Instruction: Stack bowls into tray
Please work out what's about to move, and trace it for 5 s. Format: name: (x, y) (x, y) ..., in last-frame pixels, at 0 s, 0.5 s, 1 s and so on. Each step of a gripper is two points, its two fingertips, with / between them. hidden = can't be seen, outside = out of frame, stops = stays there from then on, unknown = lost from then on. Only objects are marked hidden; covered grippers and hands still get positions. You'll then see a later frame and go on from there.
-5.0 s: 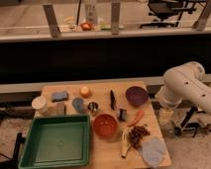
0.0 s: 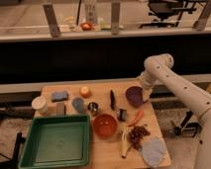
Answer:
purple bowl: (137, 96) (137, 96) (137, 96) (137, 96) (137, 96) (134, 95) (131, 93) (129, 92) (126, 90) (123, 89) (120, 87)
robot's right gripper: (145, 97)/(136, 80) (144, 96)/(134, 80) (144, 97)/(133, 80) (146, 100)/(134, 85) (147, 104)/(135, 89) (142, 103)/(139, 99) (142, 101)/(141, 100) (140, 98)/(139, 97) (138, 96)/(137, 95) (134, 94)/(133, 93) (132, 93)/(130, 93)

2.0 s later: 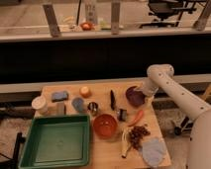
purple bowl: (137, 96) (134, 95) (131, 93) (129, 92) (126, 90) (123, 89) (120, 87) (115, 89) (110, 90) (105, 91) (99, 93)
robot's right gripper: (147, 104)/(135, 89) (142, 103)/(139, 99) (142, 101)/(141, 100) (140, 98)/(139, 97) (138, 96)/(137, 95) (134, 94)/(133, 93) (132, 93)/(130, 93) (128, 92)/(127, 91) (124, 94)/(123, 93) (119, 96)/(117, 95) (112, 97)/(111, 96)

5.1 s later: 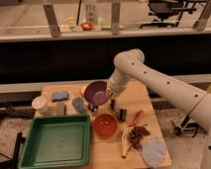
purple bowl: (97, 93) (91, 96) (95, 103) (97, 111) (100, 115) (104, 118) (105, 120) (105, 124) stops
robot's right gripper: (110, 97)/(109, 96) (104, 99)/(103, 98) (110, 107)/(109, 106) (111, 114)/(110, 113) (114, 119)/(113, 118) (123, 123)/(110, 118) (128, 124)/(106, 116) (127, 124)/(106, 117) (125, 125)/(104, 117) (122, 125)/(103, 118) (121, 127)/(103, 118)

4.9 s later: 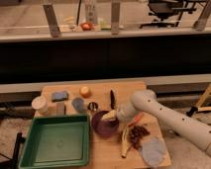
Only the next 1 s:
purple bowl: (105, 124) (105, 124) (103, 119)
red bowl: (105, 126) (105, 126) (103, 121)
robot's right gripper: (121, 127)/(103, 118) (119, 126)/(102, 118) (113, 124)/(106, 121)

